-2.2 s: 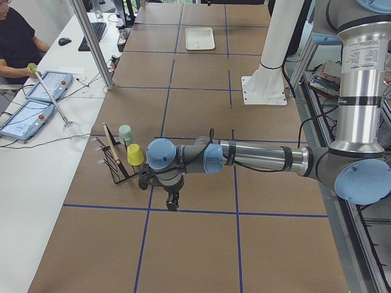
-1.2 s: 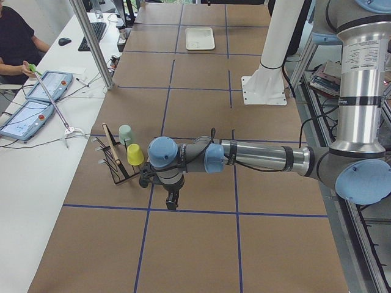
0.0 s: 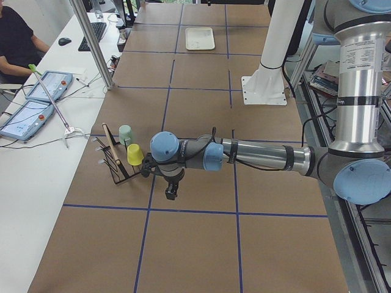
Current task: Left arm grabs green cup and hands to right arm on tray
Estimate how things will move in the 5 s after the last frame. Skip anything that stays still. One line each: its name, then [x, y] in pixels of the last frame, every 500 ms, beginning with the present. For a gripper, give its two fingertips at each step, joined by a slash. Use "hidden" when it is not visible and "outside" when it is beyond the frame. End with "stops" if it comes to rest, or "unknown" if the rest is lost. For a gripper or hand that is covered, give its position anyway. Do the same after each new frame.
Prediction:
pale green cup: [126, 134] [126, 134] [126, 134] [126, 134] [126, 134] [126, 134] [126, 134] [126, 133] [122, 122] [128, 109] [149, 92]
robot's left gripper: [175, 195]/[181, 174] [165, 170]/[171, 151] [151, 136]/[154, 120] [133, 129]/[134, 116] [125, 134]/[125, 121] [126, 135]/[126, 123] [127, 137]/[128, 125] [126, 139]/[127, 128] [123, 133]/[124, 124] [125, 110]/[126, 100] [145, 95]/[144, 85]
robot's right gripper: [210, 6]/[208, 1] [210, 5]/[208, 1] [210, 6]/[208, 3] [209, 6]/[206, 3] [209, 6]/[206, 3] [209, 6]/[206, 3] [209, 6]/[206, 3] [209, 6]/[206, 3] [209, 6]/[206, 4] [209, 8]/[206, 5] [207, 14]/[203, 11]

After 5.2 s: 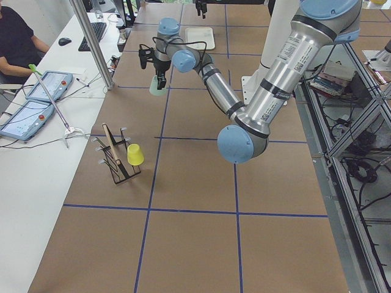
pale green cup: [157, 86] [177, 68] [195, 52] [204, 44] [214, 35] [220, 29] [220, 27] stops
robot's left gripper: [158, 89]/[156, 80] [185, 73]/[182, 63] [199, 56]/[196, 45] [209, 47]/[207, 35] [220, 41]/[217, 30] [221, 37]/[218, 27] [222, 36]/[219, 26] [223, 35]/[220, 25] [222, 34]/[219, 25] [221, 33]/[217, 24] [220, 33]/[215, 21]
robot's right gripper: [205, 18]/[200, 15] [201, 34]/[197, 31] [207, 30]/[205, 35] [208, 15]/[209, 26] [213, 9]/[214, 23] [218, 11]/[219, 25] [220, 11]/[221, 24] [220, 12]/[220, 22] [220, 15]/[220, 22] [219, 19]/[219, 20] [219, 20]/[219, 21]

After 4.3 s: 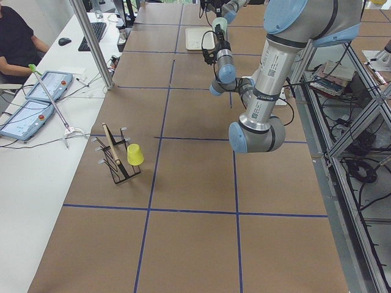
pale green cup: [219, 26] [220, 25] [220, 24] [219, 23] [217, 22] [211, 21] [202, 20] [197, 21] [200, 25] [199, 27] [199, 30]
robot's left gripper: [222, 34]/[218, 25] [219, 32]/[216, 23] [219, 34]/[214, 21] [218, 38]/[213, 25] [217, 39]/[212, 25] [212, 43]/[207, 30] [198, 54]/[192, 39] [187, 74]/[184, 58] [182, 82]/[180, 66] stops
robot's right gripper: [220, 17]/[220, 21] [219, 20]/[219, 20] [220, 19]/[220, 20] [221, 17]/[221, 17] [219, 17]/[219, 17] [203, 13]/[204, 13] [193, 11]/[193, 11] [198, 20]/[198, 20] [201, 25]/[201, 25] [201, 27]/[201, 27] [201, 31]/[201, 30]

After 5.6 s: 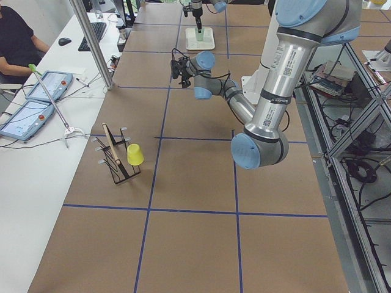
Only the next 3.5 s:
robot's left gripper: [179, 84]/[177, 68] [175, 107]/[175, 92] [168, 150]/[173, 135] [165, 183]/[175, 165] [184, 196]/[192, 176] [196, 204]/[201, 182] [197, 201]/[201, 180] [192, 193]/[198, 172]
robot's right gripper: [199, 30]/[198, 25] [195, 11]/[194, 6] [196, 3]/outside [198, 1]/outside [199, 1]/outside [200, 1]/outside [205, 2]/outside [206, 3]/outside

